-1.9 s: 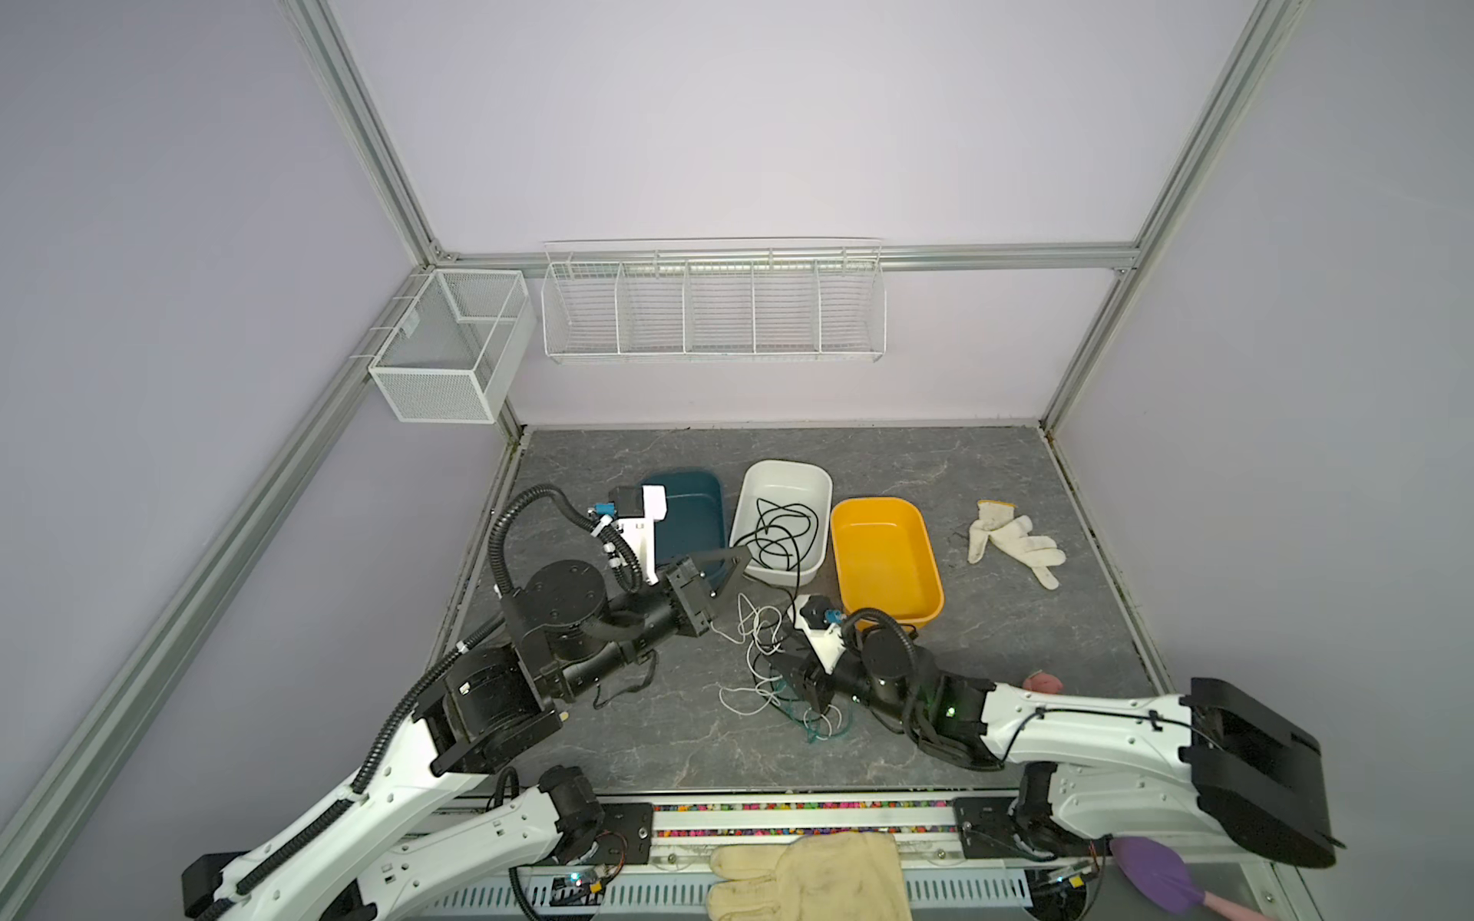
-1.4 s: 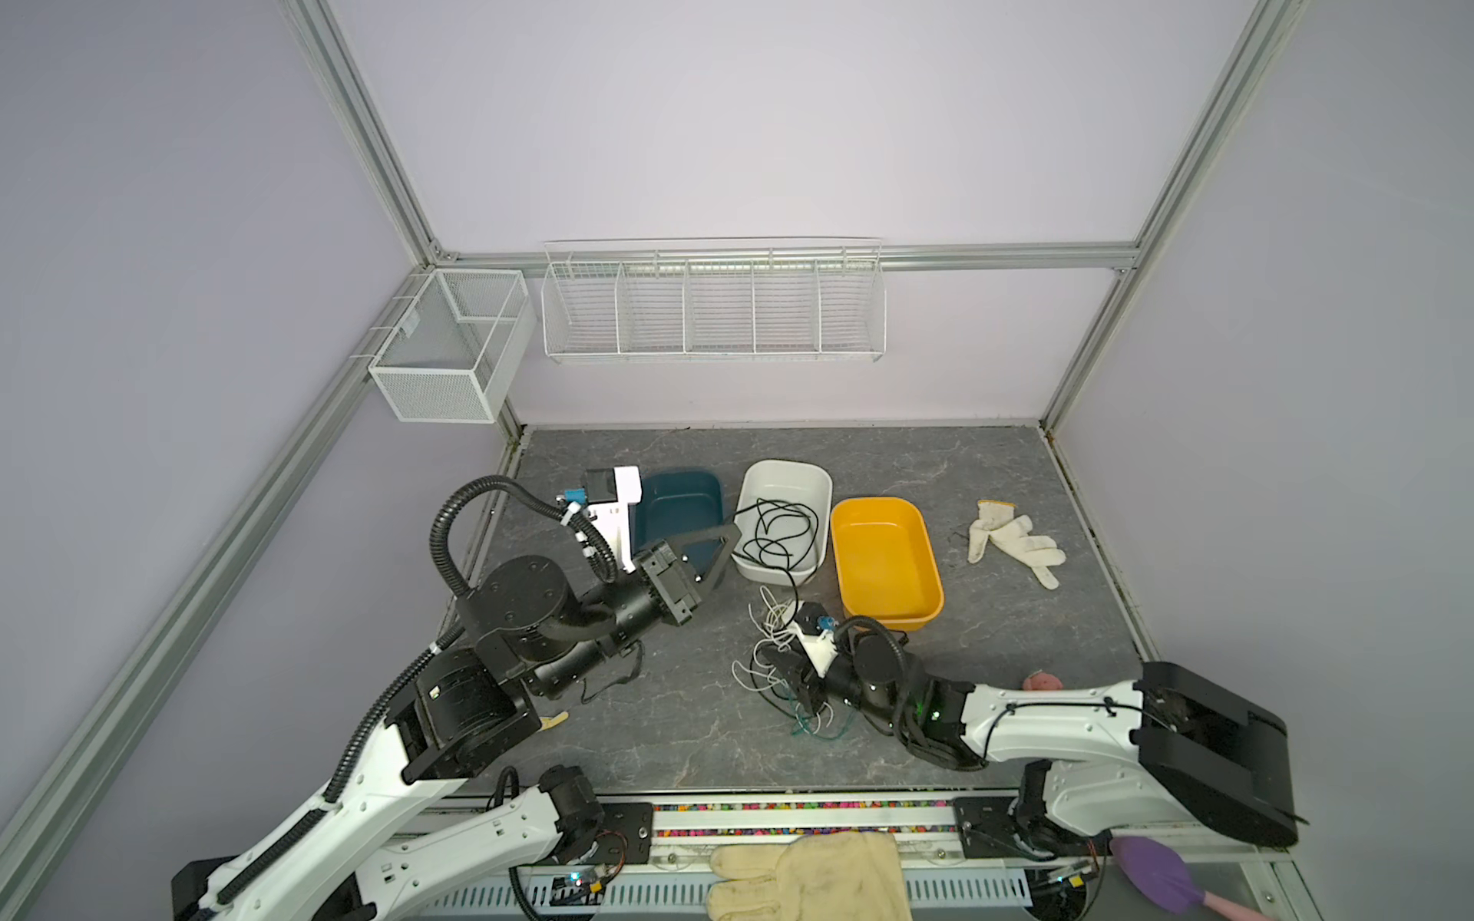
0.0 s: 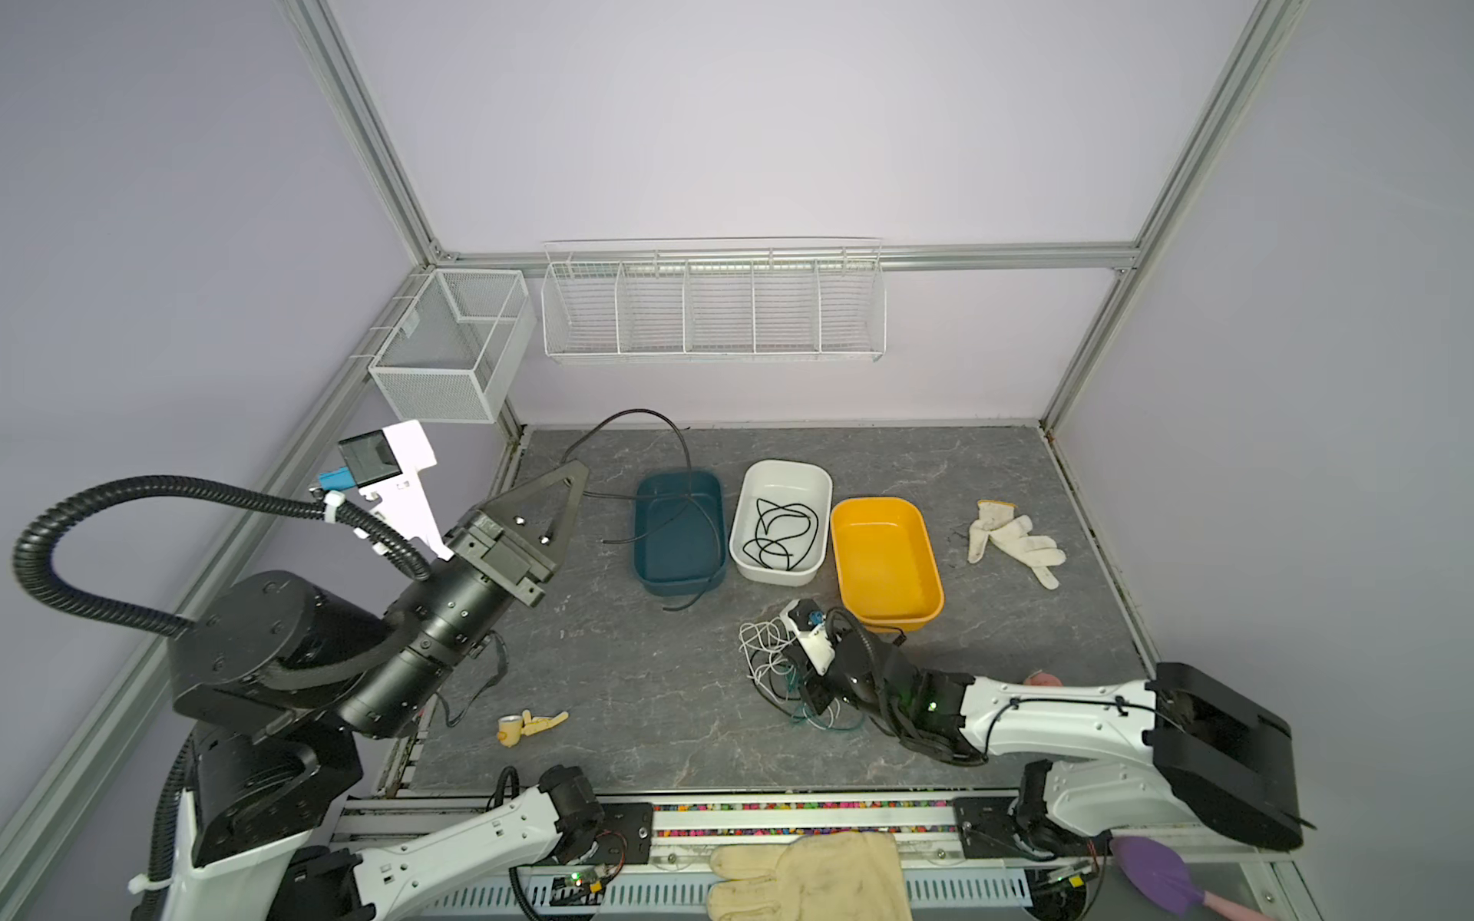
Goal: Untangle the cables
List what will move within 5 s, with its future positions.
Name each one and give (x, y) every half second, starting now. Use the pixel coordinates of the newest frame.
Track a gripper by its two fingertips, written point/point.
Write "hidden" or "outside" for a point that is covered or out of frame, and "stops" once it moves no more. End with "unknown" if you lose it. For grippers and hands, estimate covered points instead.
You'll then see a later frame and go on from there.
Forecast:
black cable: (666, 479) (765, 525) (782, 506) (793, 504) (793, 512) (788, 521) (783, 530) stops
robot's left gripper: (589, 467)/(591, 466) (729, 483)/(732, 483) (766, 462)/(768, 462) (794, 463)/(796, 463) (797, 463)/(799, 464) (791, 477)/(793, 478) (779, 489)/(794, 491) (754, 499)/(777, 500) (730, 600)/(756, 599) (731, 659)/(758, 659) (737, 666)/(763, 668)
robot's right gripper: (781, 646)/(784, 643) (792, 644)/(828, 609) (836, 615)/(880, 589) (832, 620)/(876, 594) (830, 623)/(872, 596) (824, 627)/(866, 600) (824, 628)/(866, 601) (811, 626)/(854, 600) (793, 640)/(836, 613) (793, 653)/(825, 637) (797, 674)/(819, 664)

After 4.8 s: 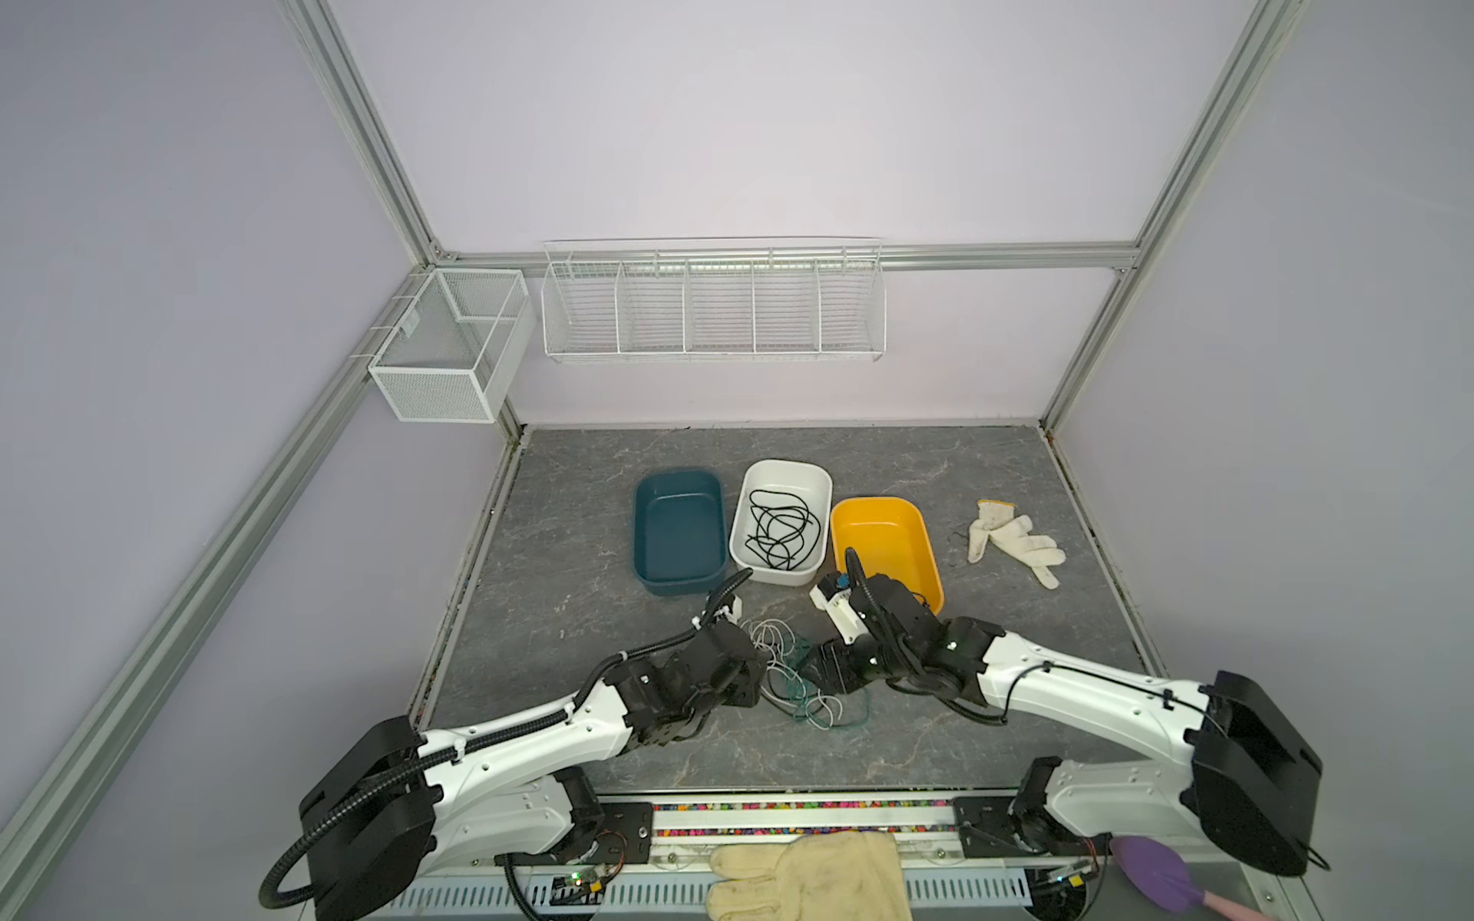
robot's left gripper: (737, 663)/(763, 665) (739, 669)/(765, 671) (738, 678)/(764, 679) (735, 681)/(761, 682) (738, 679)/(764, 680) (744, 670)/(769, 671) (755, 671)/(777, 676) (765, 675)/(783, 682) (761, 681)/(778, 690) (776, 683)/(789, 691) (781, 688)/(782, 688)
robot's right gripper: (797, 667)/(821, 655) (799, 683)/(818, 674) (795, 676)/(809, 670) (796, 663)/(797, 662) (797, 659)/(797, 658) (804, 665)/(805, 664) (798, 670)/(799, 669) stops

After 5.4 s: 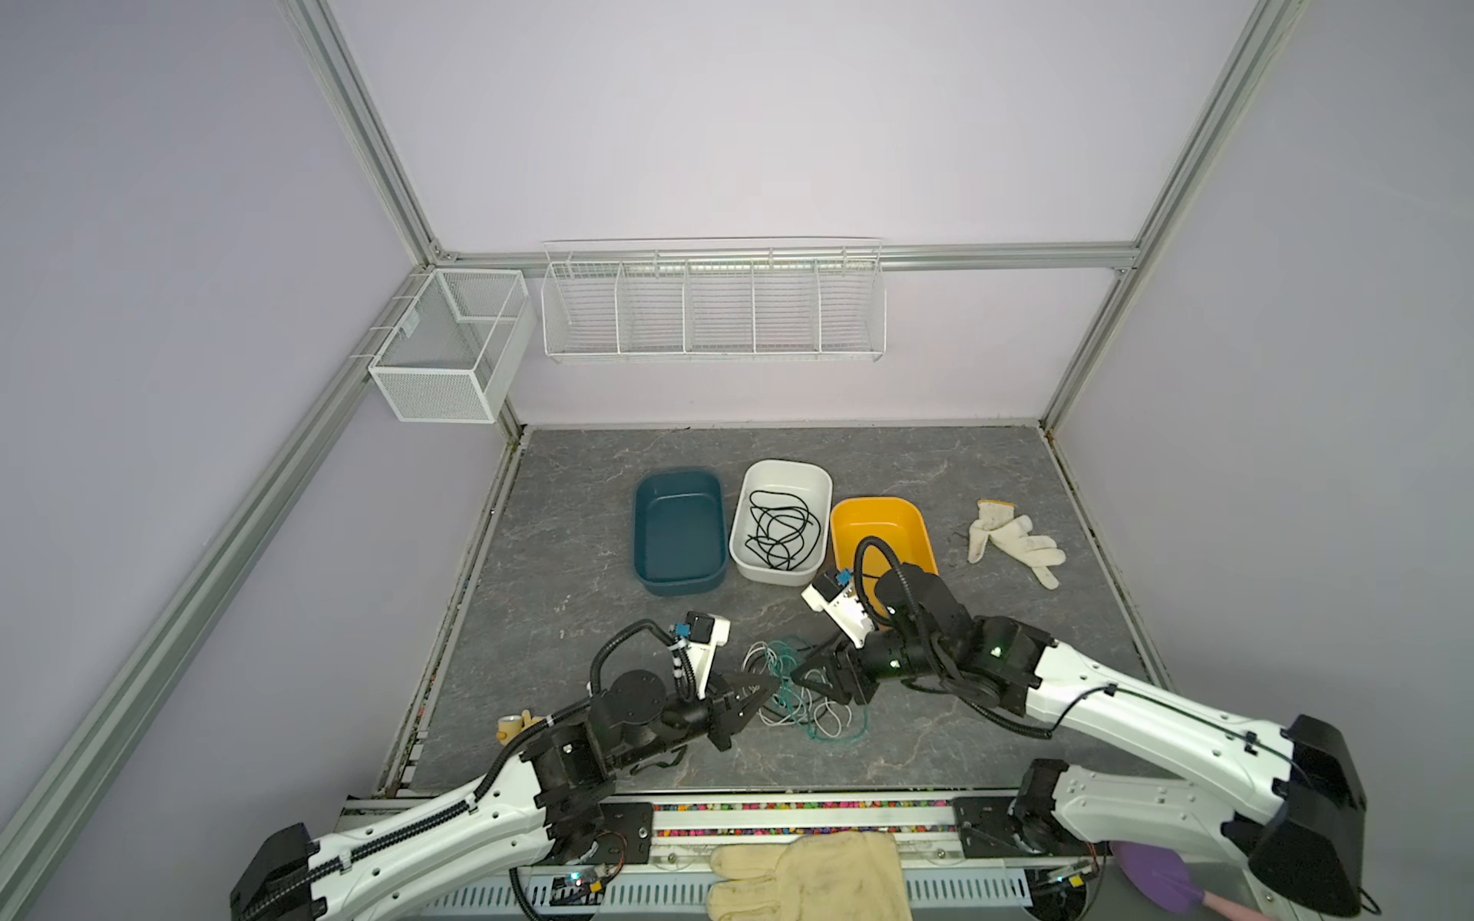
green cable: (815, 691) (819, 694) (819, 695) (794, 673) (771, 646) (728, 627) (753, 608) (797, 587) (840, 561) (865, 563) (884, 566)
green cable: (808, 677) (810, 678) (811, 679) (814, 679) (819, 673) (824, 674) (829, 673) (834, 670) stops
robot's left gripper: (774, 681)/(776, 682) (780, 677)/(782, 678) (787, 684)/(788, 685) (758, 666)/(759, 668) (731, 633)/(732, 634) (678, 610)/(680, 611) (718, 607)/(720, 608) (776, 559)/(779, 560) (834, 529)/(836, 530) (871, 516)/(873, 517) (880, 537)/(882, 537)
robot's right gripper: (793, 677)/(806, 660) (797, 675)/(811, 658) (803, 659)/(811, 650) (823, 655)/(824, 654) (834, 661)/(835, 661) (848, 665)/(849, 665) (850, 663)/(851, 662) (858, 665)/(859, 665) (863, 666)/(864, 665) stops

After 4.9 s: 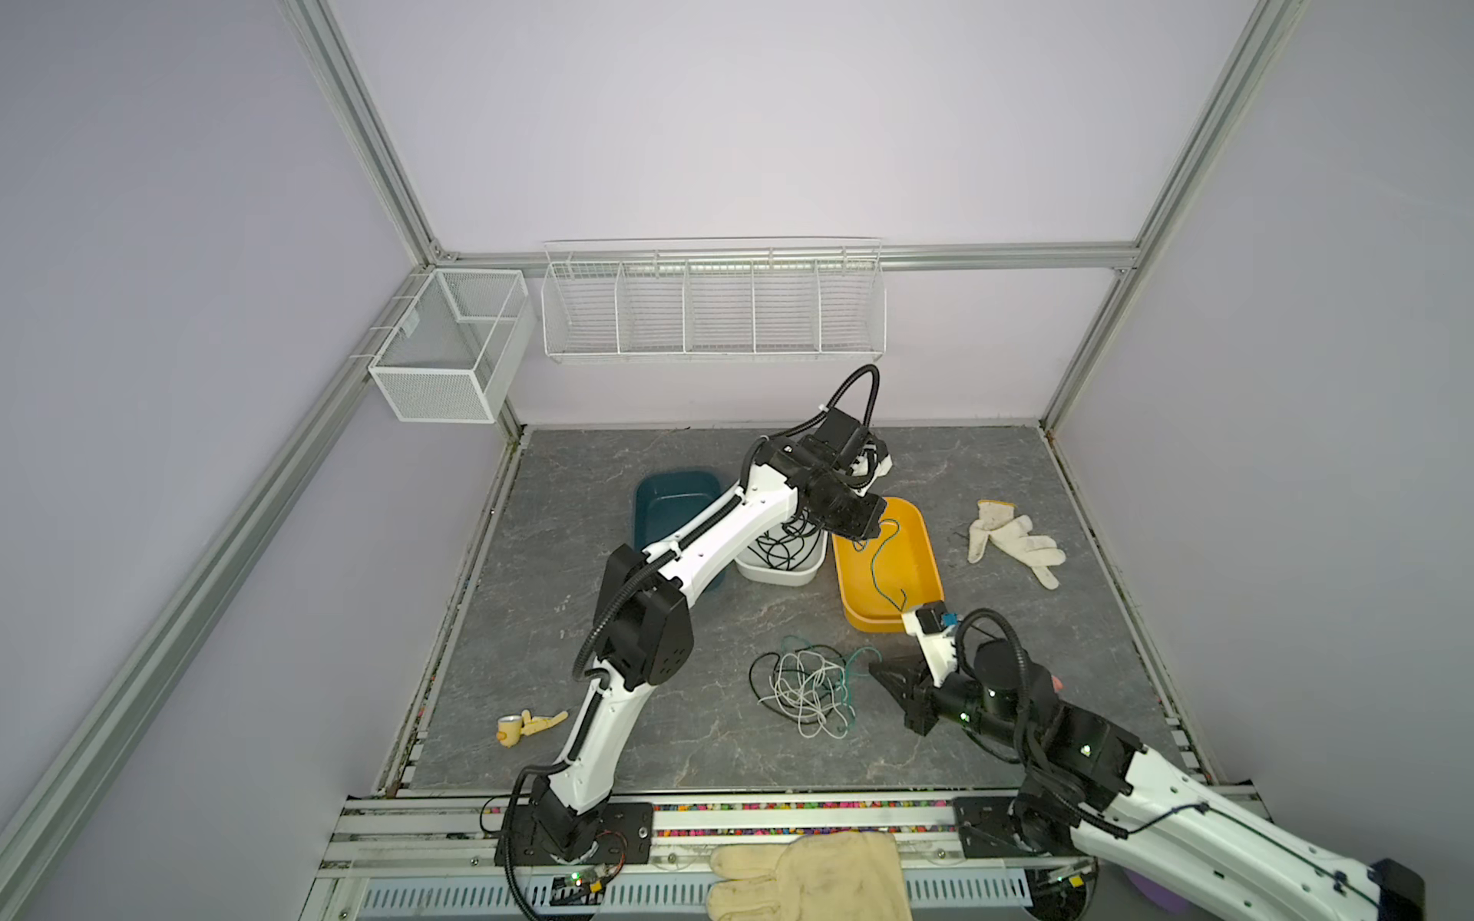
green cable: (884, 564) (883, 574) (880, 582) (873, 587) stops
robot's left gripper: (879, 535)/(881, 536) (883, 551)/(885, 551) (885, 560)/(892, 563) (874, 559)/(894, 566) (868, 549)/(901, 563) (850, 518)/(893, 540) (794, 573)/(842, 603) (794, 644)/(835, 672) (791, 669)/(827, 691) (796, 680)/(824, 694) (802, 682)/(821, 691)

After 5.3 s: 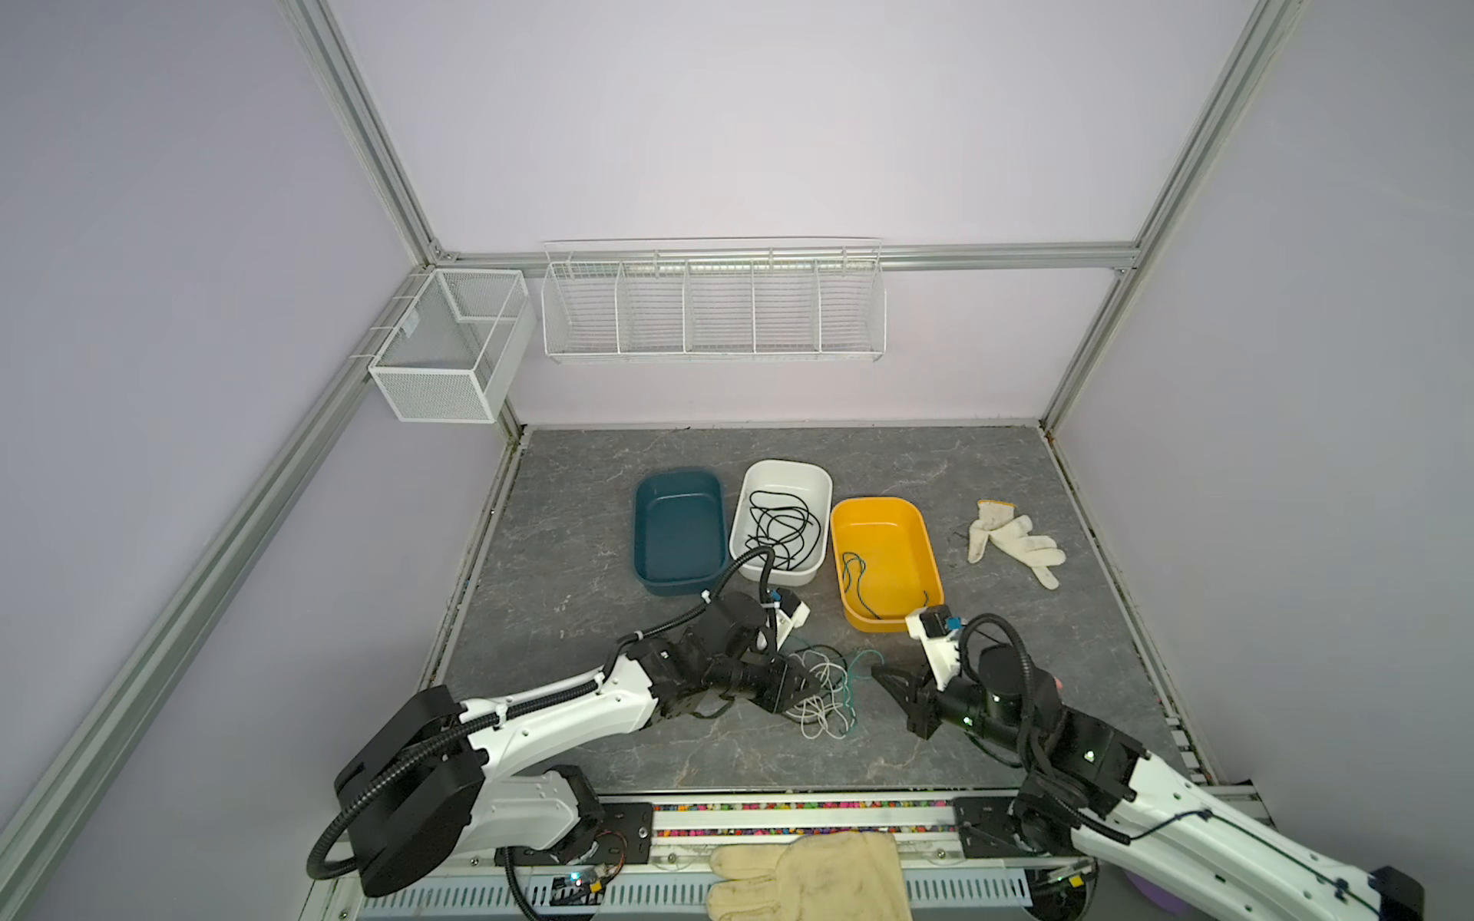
white cable: (808, 684) (803, 679) (771, 666) (712, 636) (661, 601) (663, 593) (698, 596) (730, 591) (741, 580) (728, 570) (706, 556)
white cable: (815, 693) (812, 693) (797, 690) (766, 675) (702, 667) (673, 659) (699, 661) (734, 668) (752, 668) (761, 672) (782, 683)
black cable: (795, 679) (795, 679) (786, 685) (767, 688) (752, 691) stops
green cable: (831, 679) (830, 679) (811, 686) (760, 692) (699, 688) (672, 684) stops
green cable: (848, 677) (848, 677) (846, 678) (851, 681) (852, 683) (850, 682) (841, 687) (831, 694) (827, 697) (821, 703) (811, 712)
robot's left gripper: (809, 684)/(817, 688) (801, 684)/(803, 685) (742, 646)/(744, 647) (682, 606)/(684, 607) (627, 555)/(630, 556) (633, 537)/(636, 538) (672, 560)/(675, 561) (709, 553)/(712, 554) (717, 546)/(719, 546) (702, 549)/(704, 550) (680, 538)/(683, 539)
robot's right gripper: (873, 668)/(874, 668) (875, 665)/(876, 665) (879, 663)/(879, 663) (883, 663)/(884, 662) (890, 664)/(891, 663) (891, 662)/(891, 662) (858, 666)/(869, 660) (791, 679)/(813, 652) (740, 667)/(763, 638) (740, 642)/(742, 641) (780, 669)/(781, 668)

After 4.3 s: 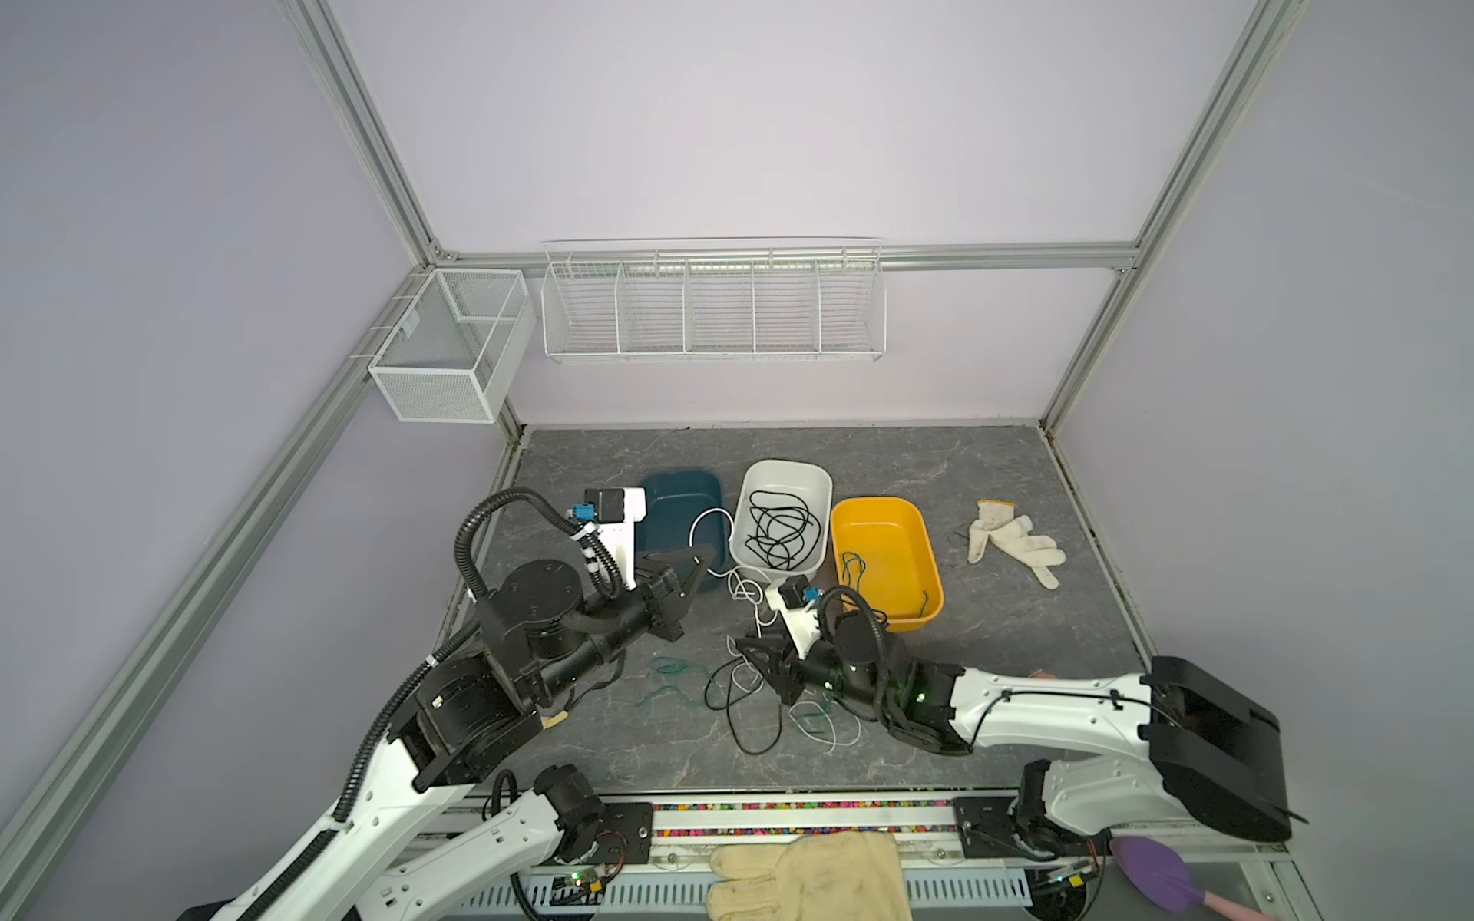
white cable: (737, 576) (715, 562) (696, 538) (699, 528) (691, 518) (689, 510) (689, 527) (686, 550) stops
white cable: (753, 668) (774, 679) (801, 683) (834, 683) (870, 684) (894, 680) (915, 683) (926, 686) (930, 686) (908, 674) (872, 645)
robot's left gripper: (709, 549)/(711, 549) (694, 551)/(697, 551) (669, 524)/(672, 525) (677, 516)/(680, 517) (661, 499)/(664, 500) (665, 490)/(668, 490) (678, 509)/(681, 509) (673, 528)/(681, 528) (647, 506)/(688, 508) (597, 533)/(662, 530) (581, 586)/(647, 584)
robot's right gripper: (738, 644)/(746, 635) (758, 651)/(758, 650) (812, 679)/(813, 679) (858, 674)/(859, 673) (890, 666)/(891, 664) (914, 659)/(914, 659) (930, 662)/(930, 661) (940, 667)/(941, 666) (947, 666)/(947, 665) (923, 655)/(923, 654) (874, 618)/(874, 617)

